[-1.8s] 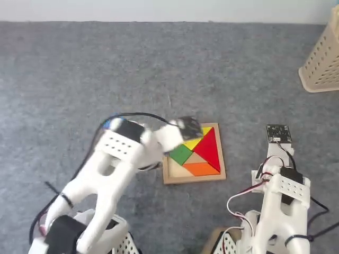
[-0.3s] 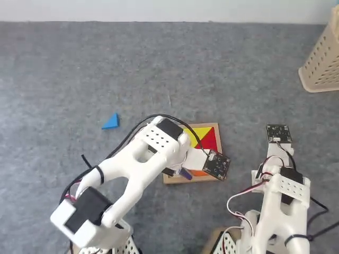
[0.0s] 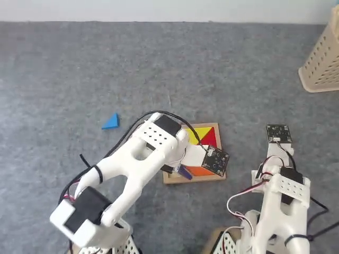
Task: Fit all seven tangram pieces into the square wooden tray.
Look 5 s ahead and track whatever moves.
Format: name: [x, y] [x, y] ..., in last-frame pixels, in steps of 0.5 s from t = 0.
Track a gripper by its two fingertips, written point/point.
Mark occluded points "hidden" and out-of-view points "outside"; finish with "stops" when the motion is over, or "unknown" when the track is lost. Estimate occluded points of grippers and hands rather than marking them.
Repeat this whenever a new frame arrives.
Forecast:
left gripper: [184, 160]/[177, 170] [184, 156]/[179, 167] [182, 153]/[179, 166] [170, 144]/[172, 153] [172, 159]/[175, 165] [171, 166]/[174, 171] [169, 167]/[173, 171] [169, 160]/[172, 164] [163, 147]/[166, 151] [152, 157]/[156, 161] [146, 159]/[150, 163]

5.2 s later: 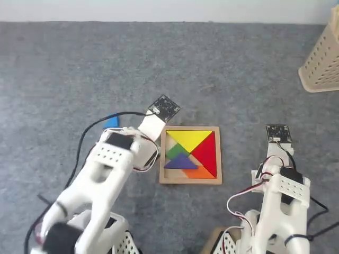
purple triangle piece: [181, 163] [181, 163] [182, 163] [181, 163] [180, 165] [176, 164] [171, 162] [167, 160] [165, 160] [168, 163] [172, 167]
left gripper: [145, 158]/[149, 161] [151, 158]/[155, 161] [160, 162]/[164, 165] [169, 159]/[173, 163] [179, 155]/[183, 159] [181, 150]/[184, 154] [177, 145]/[181, 149] [163, 135]/[167, 138] [149, 141]/[152, 144] [151, 155]/[155, 158] [158, 162]/[161, 165]

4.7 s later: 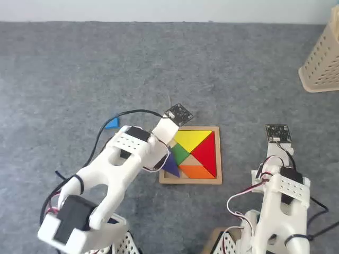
purple triangle piece: [170, 165] [173, 168] [176, 171] stops
small blue triangle piece: [112, 122] [112, 122] [112, 122] [112, 122] hidden [112, 122] hidden hidden hidden [103, 122] [101, 121]
left gripper: [156, 159]/[159, 162] [159, 163]/[163, 166] [151, 159]/[155, 162] [156, 166]/[160, 169] [129, 148]/[134, 151] [102, 126]/[114, 129] [104, 122]/[121, 126] [106, 120]/[123, 127] [99, 120]/[112, 126] [99, 115]/[113, 120] [96, 115]/[111, 120]

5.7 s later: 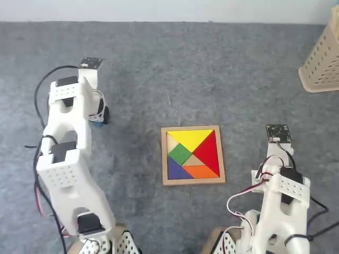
small blue triangle piece: [97, 120] [99, 117] [100, 115] [111, 112] hidden hidden hidden hidden hidden [172, 141] [172, 141]
left gripper: [91, 117]/[106, 122] [92, 114]/[108, 115] [94, 113]/[110, 113] [107, 109]/[121, 113] [132, 116]/[140, 123] [160, 132]/[158, 144] [171, 137]/[163, 149] [172, 137]/[164, 149] [171, 136]/[164, 147] [171, 132]/[167, 143] [175, 128]/[177, 136]

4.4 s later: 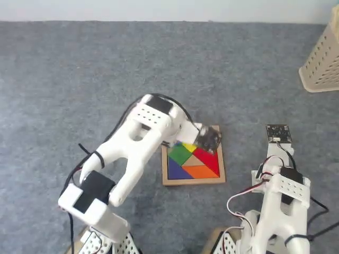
left gripper: [170, 133]/[165, 145] [175, 127]/[177, 135] [174, 132]/[177, 138] [171, 134]/[174, 139] [176, 138]/[179, 143] [178, 141]/[181, 146] [176, 141]/[179, 146] [175, 142]/[178, 146] [175, 145]/[179, 150] [169, 138]/[172, 143] [168, 138]/[171, 142]

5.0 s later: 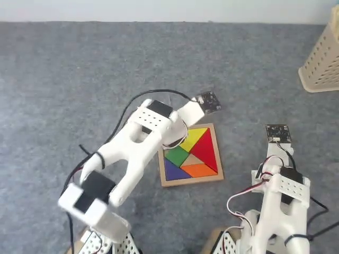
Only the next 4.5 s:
small blue triangle piece: hidden hidden hidden [164, 134] hidden hidden hidden hidden [167, 142] [168, 146]
left gripper: [168, 138]/[171, 142] [167, 139]/[170, 144] [164, 136]/[169, 142] [160, 127]/[166, 135] [158, 124]/[164, 131] [160, 124]/[165, 131] [161, 127]/[162, 137] [163, 132]/[158, 143] [168, 136]/[161, 146] [170, 140]/[162, 150]

